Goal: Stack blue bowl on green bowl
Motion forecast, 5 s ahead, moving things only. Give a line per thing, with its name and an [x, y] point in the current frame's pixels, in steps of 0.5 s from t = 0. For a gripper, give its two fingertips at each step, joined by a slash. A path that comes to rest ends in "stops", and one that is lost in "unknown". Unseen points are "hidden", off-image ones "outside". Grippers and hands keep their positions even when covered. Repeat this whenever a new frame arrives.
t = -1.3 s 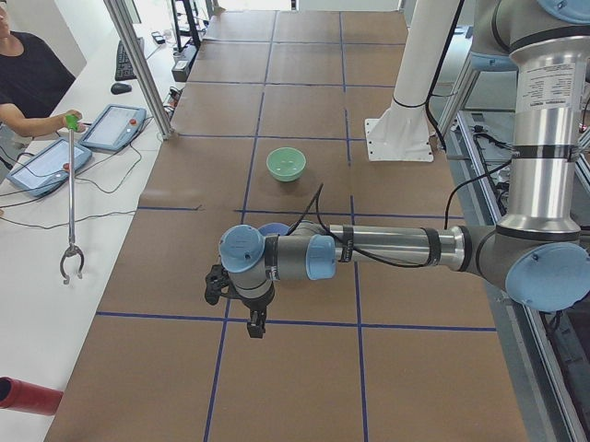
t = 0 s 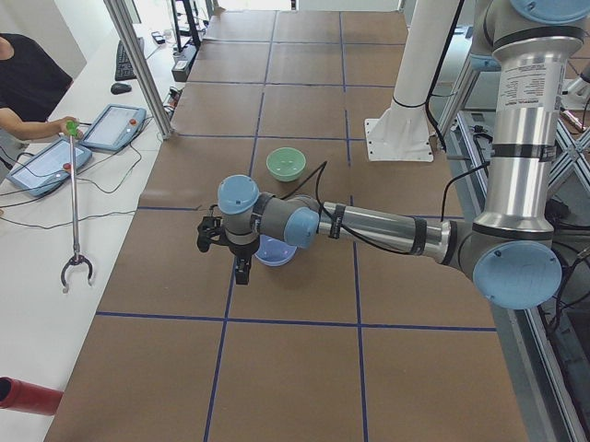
blue bowl: [275, 245] [274, 245] [274, 246] [277, 238] [281, 231] [282, 209] [281, 174] [282, 152] [284, 146] [285, 148] [286, 152]
robot gripper: [242, 285]/[243, 274] [259, 282]/[260, 270] [276, 279]/[277, 266] [278, 270]/[279, 259] [280, 260]/[281, 253] [282, 234]/[283, 229] [283, 196]/[284, 190] [287, 171]/[287, 166] stops

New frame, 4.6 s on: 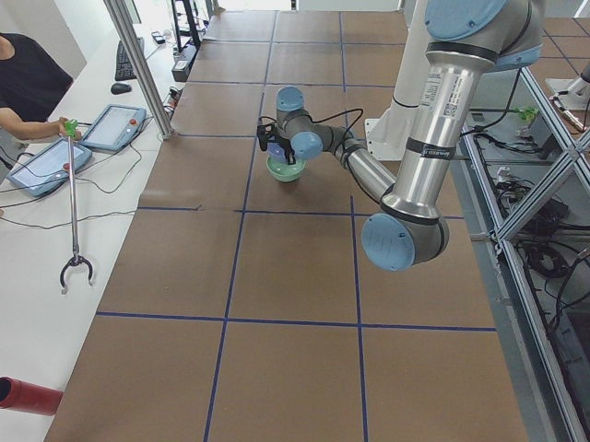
blue bowl: [286, 148] [286, 153] [286, 159] stops
robot gripper: [291, 165]/[290, 160] [290, 169]/[289, 164] [289, 173]/[288, 168] [277, 182]/[277, 176] [253, 197]/[257, 190] [234, 229]/[240, 222] [228, 308]/[234, 300] [243, 333]/[247, 325] [257, 347]/[260, 339] stops

